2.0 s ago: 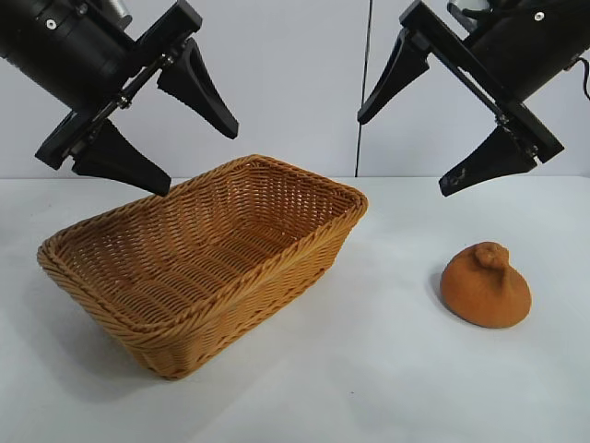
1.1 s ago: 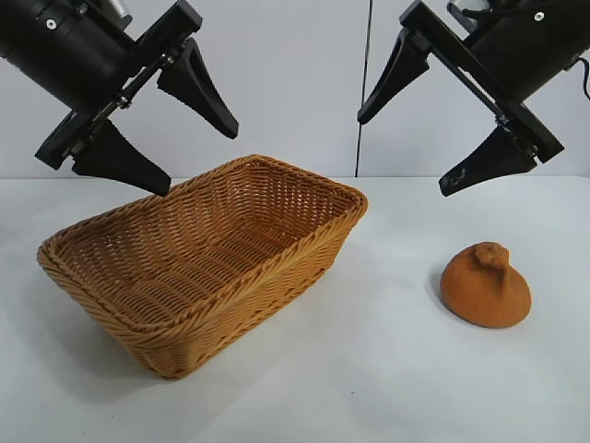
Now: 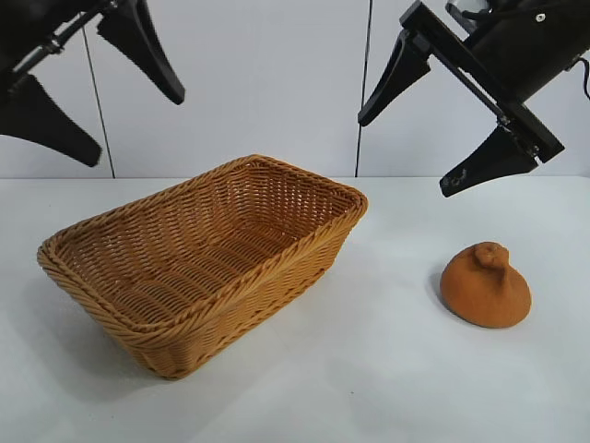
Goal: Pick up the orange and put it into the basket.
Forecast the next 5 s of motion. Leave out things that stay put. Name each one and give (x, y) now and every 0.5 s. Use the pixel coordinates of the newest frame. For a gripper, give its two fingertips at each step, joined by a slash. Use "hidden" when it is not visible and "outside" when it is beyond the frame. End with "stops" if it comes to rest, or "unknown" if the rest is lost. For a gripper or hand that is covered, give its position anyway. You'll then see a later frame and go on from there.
wicker basket: (203, 263) (203, 263) (203, 263) (203, 262) (203, 261) (204, 259) (206, 232) (223, 193) (234, 239) (250, 272) (254, 282)
left gripper: (181, 102)/(95, 164) (148, 157)/(61, 223) (116, 212)/(27, 281) (98, 251)/(19, 314) (98, 269)/(44, 316) (98, 286)/(70, 317) (98, 265)/(77, 279) (103, 215)/(68, 209) (115, 242)/(80, 226) (133, 271)/(95, 252) (116, 245)/(74, 231)

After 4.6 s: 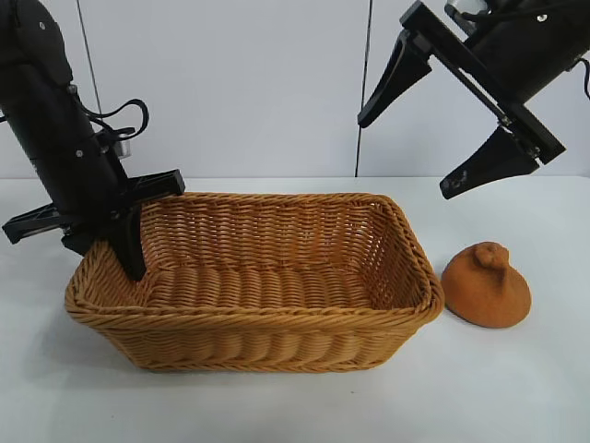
left gripper: (138, 280)/(100, 259) (107, 231)/(64, 219) (76, 182)/(28, 180) (43, 145)/(0, 149) (12, 151)/(0, 155) outside outside outside outside outside outside
right gripper: (360, 126)/(443, 196) (360, 126)/(443, 196) (360, 126)/(443, 196) (360, 126)/(443, 196) (360, 126)/(443, 196) (360, 126)/(443, 196) (360, 127)/(444, 198) (373, 125)/(460, 191) (392, 122)/(484, 181) (411, 119)/(507, 170) (495, 148)/(588, 183)

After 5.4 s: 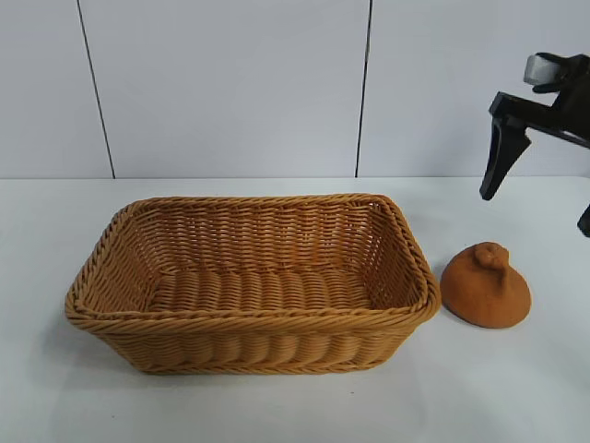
orange with a knobby top: (486, 286) (486, 286) (497, 273) (481, 238) (431, 175) (329, 158) (256, 234) (241, 281) (237, 287) stops
right gripper: (485, 198)/(584, 233) (431, 262)/(523, 291) (471, 262)/(524, 268) (469, 233)/(502, 228) (416, 169)/(451, 167) (314, 154)/(349, 151) (244, 234)/(276, 228) (210, 267)/(283, 274) (256, 225)/(352, 238) (354, 166)/(446, 175) (444, 124)/(534, 130)

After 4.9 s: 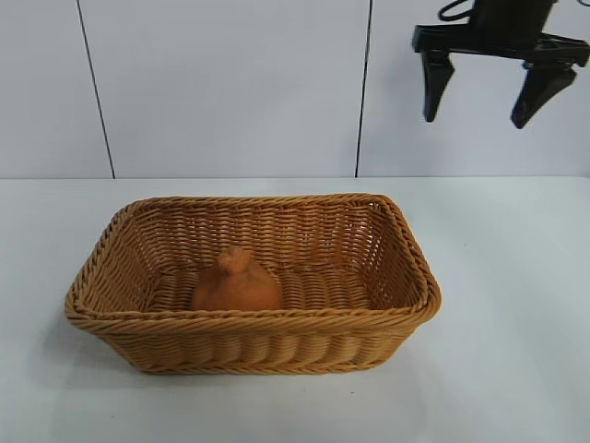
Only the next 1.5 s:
right gripper: (429, 121)/(518, 127) (493, 132)/(585, 137) outside outside

